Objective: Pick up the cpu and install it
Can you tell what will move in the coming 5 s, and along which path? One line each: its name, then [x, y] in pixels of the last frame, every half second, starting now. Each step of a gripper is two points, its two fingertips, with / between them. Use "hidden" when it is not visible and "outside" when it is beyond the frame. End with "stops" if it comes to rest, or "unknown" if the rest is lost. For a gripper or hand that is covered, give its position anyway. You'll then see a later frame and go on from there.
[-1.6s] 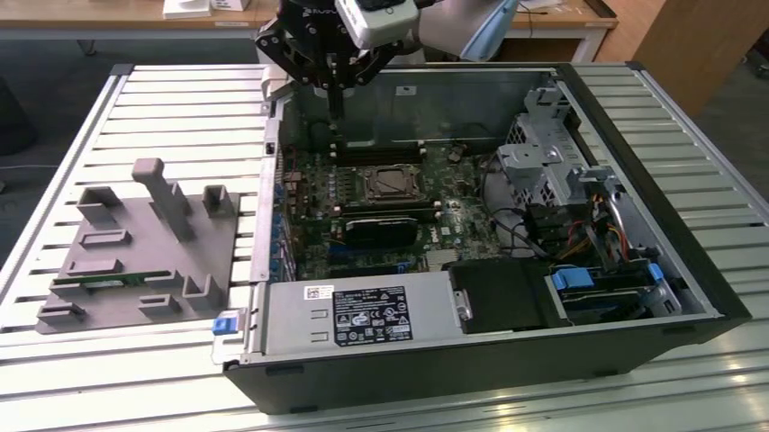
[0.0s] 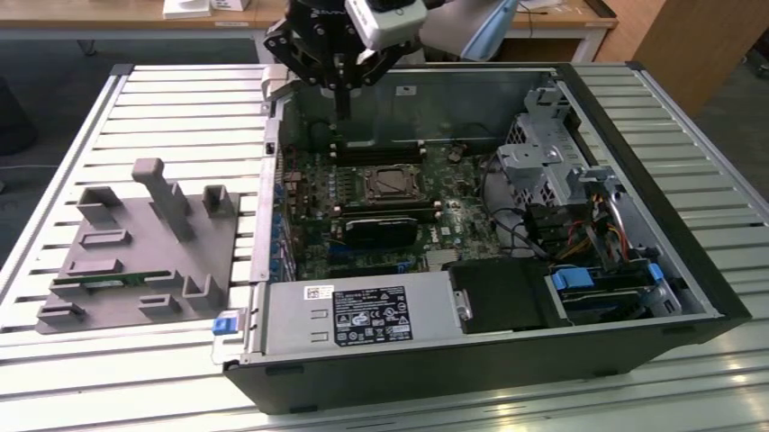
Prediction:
gripper: [343, 123]/[342, 123] [354, 125]/[352, 125] [354, 125]/[352, 125] [355, 118]/[354, 118] [355, 115]/[354, 115] [360, 118]/[359, 118] [368, 123]/[366, 123] [374, 126]/[373, 126] [380, 129]/[379, 129] [385, 133]/[384, 133] [389, 137]/[387, 137]

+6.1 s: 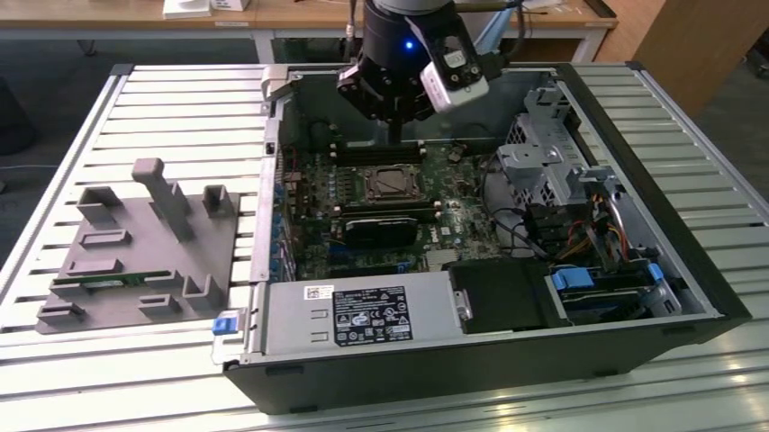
gripper: [394, 145]/[392, 145] [394, 149]/[393, 149] [394, 150]/[393, 150] [393, 155]/[392, 155] [393, 158]/[392, 158] [392, 163]/[391, 162] [391, 166]/[390, 166] [390, 167]/[389, 167] [391, 170]/[390, 170] stops

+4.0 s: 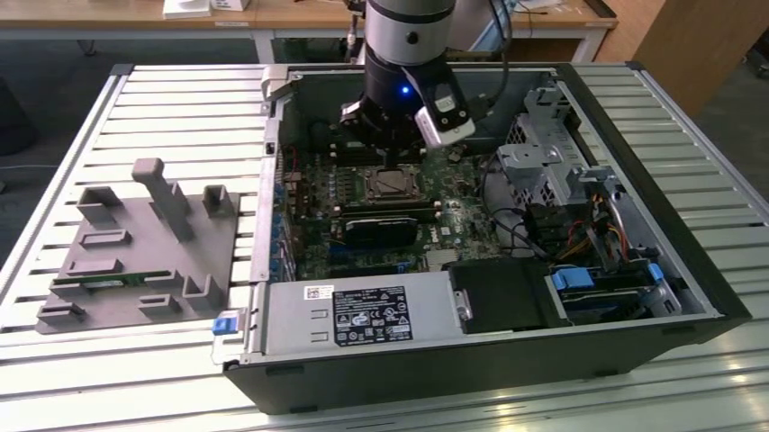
gripper: [391, 170]/[390, 170] [390, 174]/[389, 174] [390, 176]/[389, 176] [390, 180]/[389, 180] [389, 184]/[389, 184] [389, 185]/[388, 185] [389, 187]/[388, 187] [386, 189]/[385, 189] [384, 191]/[383, 191] stops

